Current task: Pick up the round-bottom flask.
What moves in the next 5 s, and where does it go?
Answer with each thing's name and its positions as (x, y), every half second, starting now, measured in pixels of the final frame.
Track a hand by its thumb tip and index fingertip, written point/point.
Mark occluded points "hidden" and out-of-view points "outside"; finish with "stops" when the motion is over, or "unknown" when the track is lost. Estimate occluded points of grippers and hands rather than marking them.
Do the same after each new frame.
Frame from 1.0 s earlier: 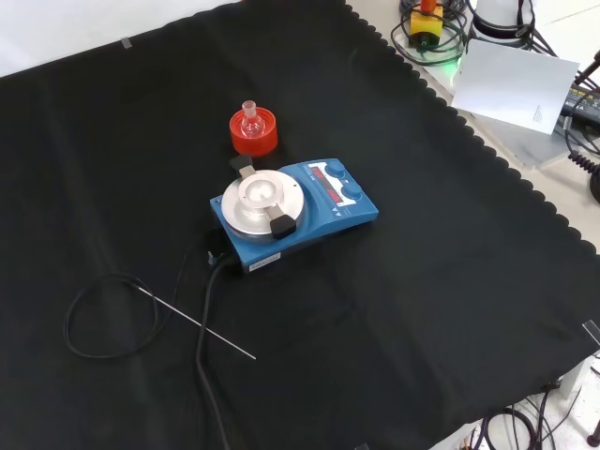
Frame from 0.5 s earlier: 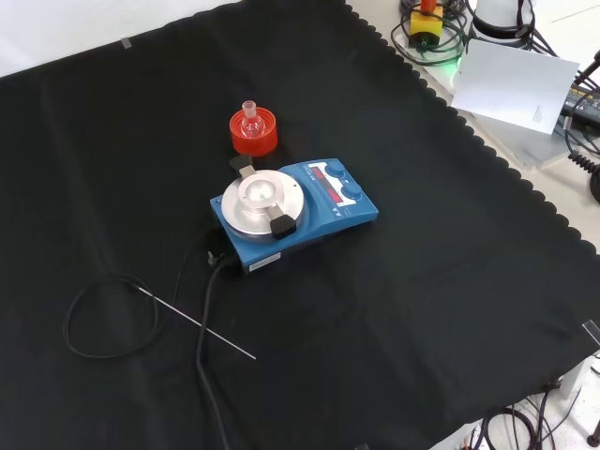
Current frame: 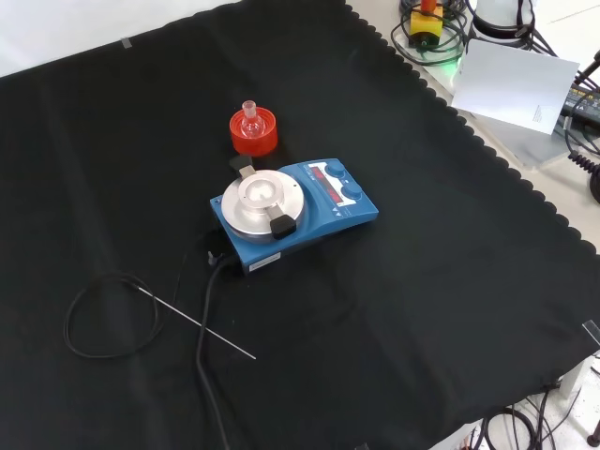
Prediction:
white five-fingered robot hand: outside outside outside outside (261, 64)/(213, 52) (264, 73)/(217, 63) (269, 90)/(225, 83) (271, 100)/(229, 95) (269, 106)/(229, 101) (268, 111)/(231, 105) (266, 112)/(233, 107)

